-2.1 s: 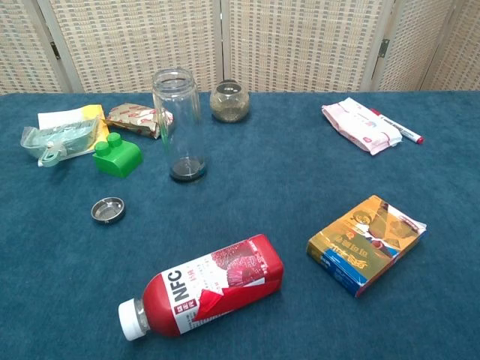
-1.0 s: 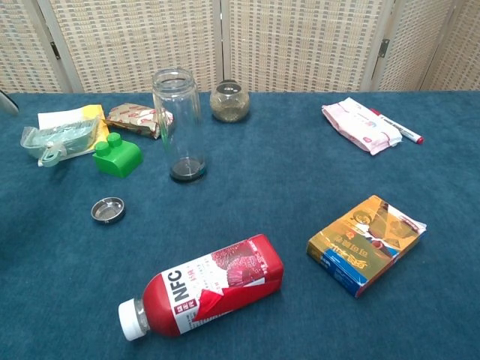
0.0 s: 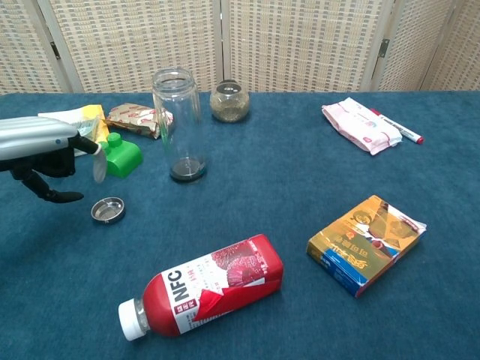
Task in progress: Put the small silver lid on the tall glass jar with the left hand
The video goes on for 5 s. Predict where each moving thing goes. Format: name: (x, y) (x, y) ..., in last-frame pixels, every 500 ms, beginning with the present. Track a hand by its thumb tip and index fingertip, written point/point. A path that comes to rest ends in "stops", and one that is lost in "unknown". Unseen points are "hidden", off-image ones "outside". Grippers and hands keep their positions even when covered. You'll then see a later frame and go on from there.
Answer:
small silver strainer lid: (108, 211) (108, 211) (108, 211) (109, 210) (112, 209) (114, 205) (102, 182) (83, 97) (122, 48) (164, 61) (173, 69)
left robot hand: (83, 196)/(99, 182) (104, 203)/(115, 191) (109, 208)/(115, 198) (109, 207)/(113, 200) (111, 202)/(113, 200) (113, 199)/(114, 196) (101, 173)/(102, 170) (81, 84)/(81, 81) (121, 31)/(121, 29) (164, 47)/(165, 44) (175, 54)/(175, 52)

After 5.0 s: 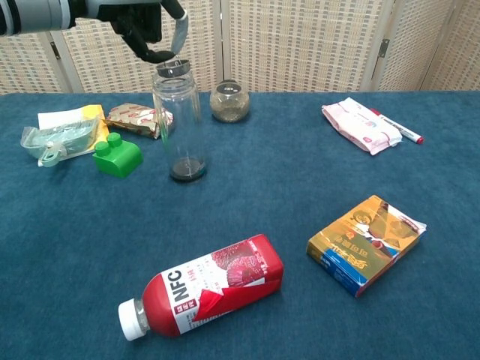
small silver strainer lid: (173, 69) (172, 73) (173, 79) (174, 83) stops
left robot hand: (175, 54)/(175, 52) (171, 60)/(172, 58) (170, 66)/(174, 64) (158, 65)/(170, 59) (137, 60)/(157, 49) (145, 74)/(166, 62) (150, 87)/(171, 75) (148, 93)/(169, 82) (145, 92)/(166, 78) (132, 64)/(155, 47) (30, 72)/(50, 39)

